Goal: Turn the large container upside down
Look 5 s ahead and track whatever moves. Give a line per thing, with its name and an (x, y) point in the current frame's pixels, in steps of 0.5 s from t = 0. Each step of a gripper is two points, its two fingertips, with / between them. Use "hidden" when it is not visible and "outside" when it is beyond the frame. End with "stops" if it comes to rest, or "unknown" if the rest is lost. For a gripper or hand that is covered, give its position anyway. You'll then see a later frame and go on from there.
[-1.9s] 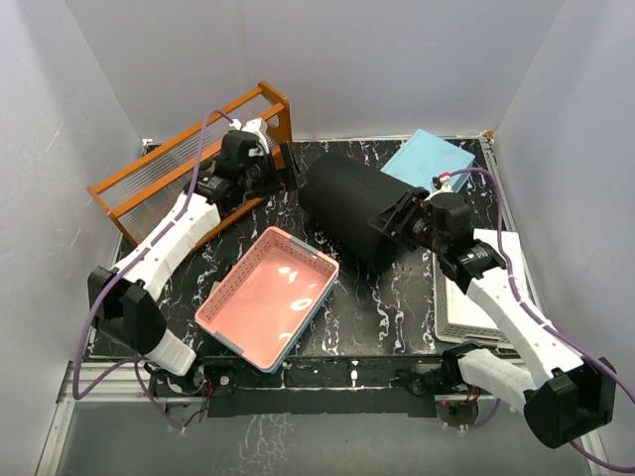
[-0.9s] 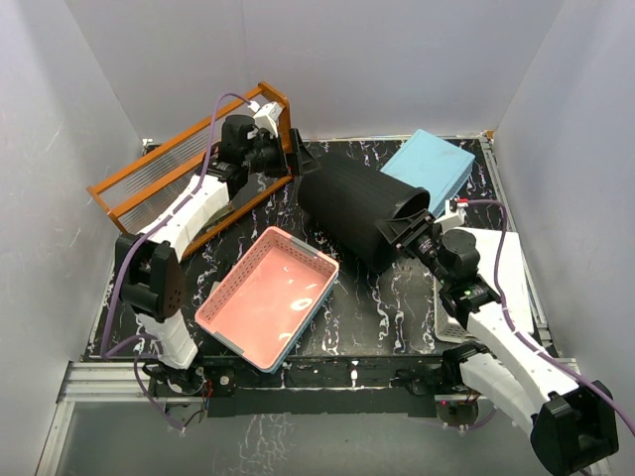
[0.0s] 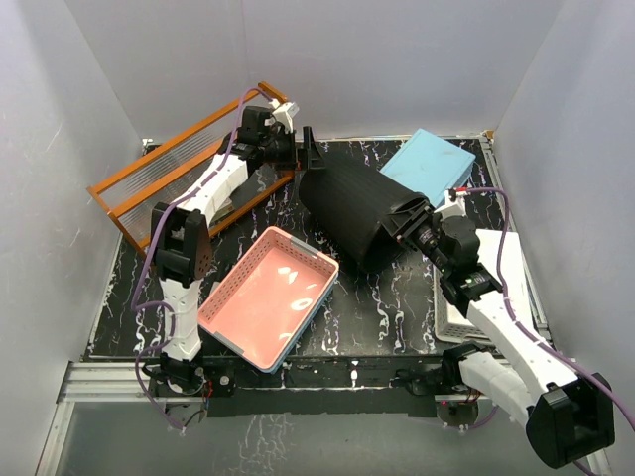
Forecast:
large black bin: (359, 209) (357, 209) (350, 205) (345, 188) (344, 186) (344, 185) (353, 194) (356, 195) (349, 174) (345, 165) (345, 165)
blue perforated basket: (426, 177) (426, 177) (426, 177) (426, 177) (426, 177) (427, 175) (430, 174) (432, 171) (435, 168) stops
robot's left gripper: (304, 167)/(326, 166) (312, 174)/(331, 172) (302, 169)/(322, 164) (305, 144)/(324, 141) (327, 142)/(345, 144) (344, 162)/(360, 165) (320, 157)/(347, 159) (306, 170)/(336, 171) (247, 225)/(282, 223) (241, 239)/(279, 240) (292, 300)/(326, 317)
robot's right gripper: (380, 215)/(384, 219) (377, 218)/(379, 220) (379, 220)/(380, 221) (372, 229)/(373, 231) (364, 239)/(364, 242) (356, 230)/(366, 252) (367, 225)/(388, 242) (371, 243)/(399, 252) (349, 197)/(371, 210) (381, 205)/(413, 212) (406, 231)/(442, 243)

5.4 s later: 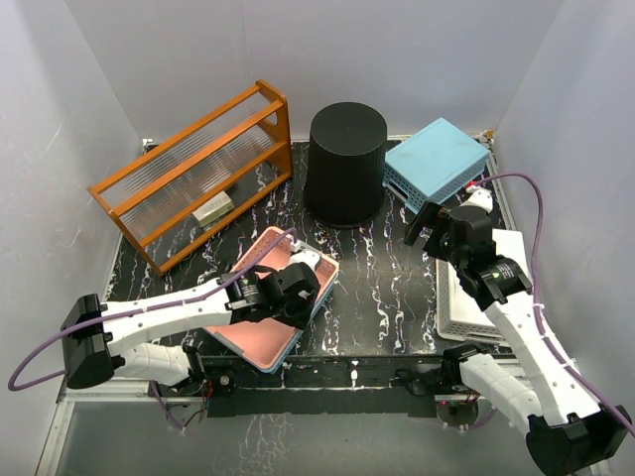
pink perforated basket: (267, 297) (287, 283) (293, 266) (274, 241) (310, 210) (327, 181) (334, 172) (341, 166) (335, 187) (368, 219) (393, 256)
blue perforated basket: (269, 302) (298, 298) (320, 303) (320, 303) (320, 303) (309, 300) (248, 284) (244, 281) stops
robot's left gripper: (292, 312)/(307, 318) (308, 281)/(311, 282) (319, 267)/(321, 268) (294, 237)/(297, 237) (319, 210)/(322, 210) (336, 179)/(338, 180) (335, 173)/(337, 174) (333, 173)/(335, 174) (342, 188)/(345, 188) (379, 228)/(381, 227) (407, 269)/(408, 269)
robot's right gripper: (406, 228)/(441, 240) (400, 231)/(434, 244) (393, 217)/(428, 227) (383, 252)/(415, 261) (384, 255)/(417, 263) (347, 307)/(373, 316) (265, 290)/(289, 297) (338, 256)/(370, 263) (418, 224)/(458, 234) (468, 155)/(510, 177) (461, 165)/(503, 186)

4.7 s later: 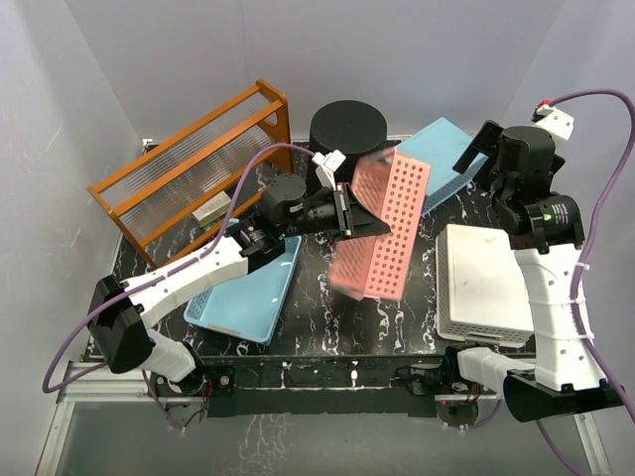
pink perforated basket: (379, 225) (402, 276) (403, 278) (385, 283) (360, 283) (350, 288) (340, 293) (337, 295) (337, 295) (331, 295) (328, 295)
robot's left gripper: (389, 230)/(391, 230) (407, 273)/(408, 273) (396, 262)/(396, 261) (365, 277)/(371, 261) (324, 263)/(355, 256) (300, 265)/(335, 265) (301, 275)/(336, 275) (299, 276)/(335, 276) stops
robot's right gripper: (468, 156)/(510, 178) (464, 165)/(506, 186) (460, 169)/(501, 190) (456, 174)/(497, 193) (437, 188)/(477, 203) (430, 191)/(470, 205) (427, 194)/(466, 207) (425, 195)/(464, 208) stops

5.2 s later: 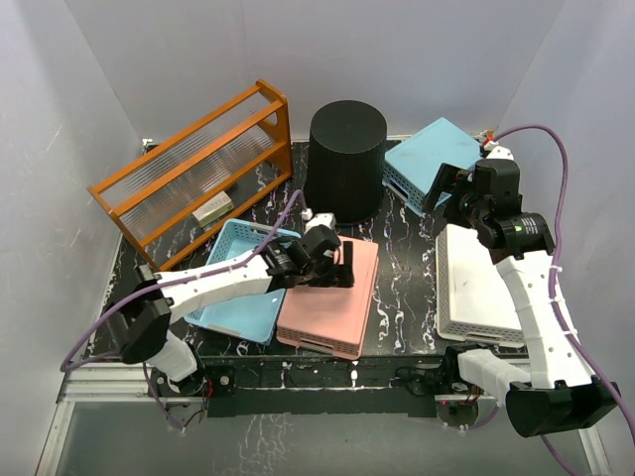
pink perforated basket: (328, 296) (332, 296) (332, 294) (334, 294) (355, 292) (387, 290) (391, 290) (394, 290) (408, 290) (422, 290) (432, 290)
blue perforated basket: (244, 281) (244, 281) (244, 281) (244, 281) (244, 281) (244, 281) (244, 281) (244, 281) (244, 281) (244, 281) (257, 283)
white perforated basket: (483, 285) (483, 285) (483, 285) (483, 285) (483, 285) (483, 285) (483, 285) (487, 285) (498, 284) (509, 284) (516, 284)
robot's left gripper: (318, 279)/(353, 281) (336, 262)/(372, 267) (286, 278)/(323, 279) (290, 285)/(326, 285) (311, 289)/(345, 288) (352, 278)/(382, 278) (271, 223)/(306, 218) (229, 256)/(266, 247) (244, 262)/(280, 256) (269, 280)/(302, 285) (293, 285)/(295, 285)
robot's right gripper: (424, 200)/(463, 212) (425, 199)/(464, 212) (420, 202)/(458, 214) (420, 202)/(458, 214) (420, 202)/(458, 214) (421, 217)/(459, 229) (345, 269)/(378, 269) (314, 294)/(349, 289) (352, 266)/(389, 268) (351, 247)/(388, 250) (356, 243)/(394, 246)

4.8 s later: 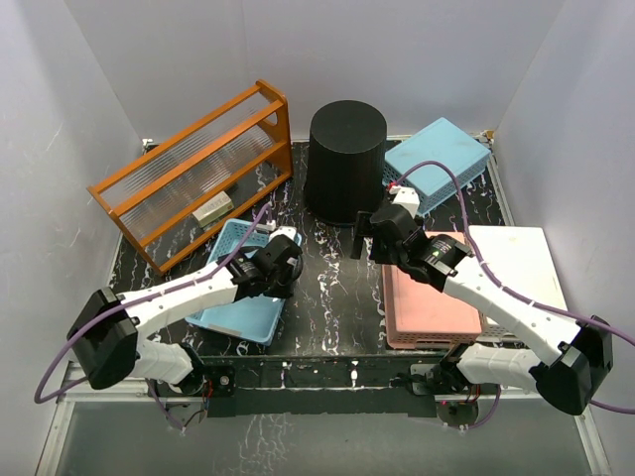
blue perforated basket: (244, 281) (292, 284) (329, 284) (343, 288) (347, 306) (338, 301) (329, 297) (257, 274) (251, 292) (276, 291) (301, 279)
robot's left gripper: (284, 289)/(289, 290) (333, 269)/(335, 268) (320, 267)/(320, 265) (271, 261)/(291, 247) (251, 256)/(278, 245) (230, 230)/(263, 218) (221, 230)/(255, 215) (230, 141)/(255, 131) (241, 146)/(266, 133) (241, 156)/(266, 144) (242, 185)/(271, 175)
robot's right gripper: (354, 245)/(392, 248) (364, 225)/(404, 230) (364, 226)/(404, 231) (364, 231)/(404, 235) (353, 252)/(391, 254) (300, 303)/(336, 293) (296, 318)/(299, 317) (240, 280)/(242, 280) (267, 275)/(267, 277) (285, 253)/(298, 270) (333, 220)/(370, 229)

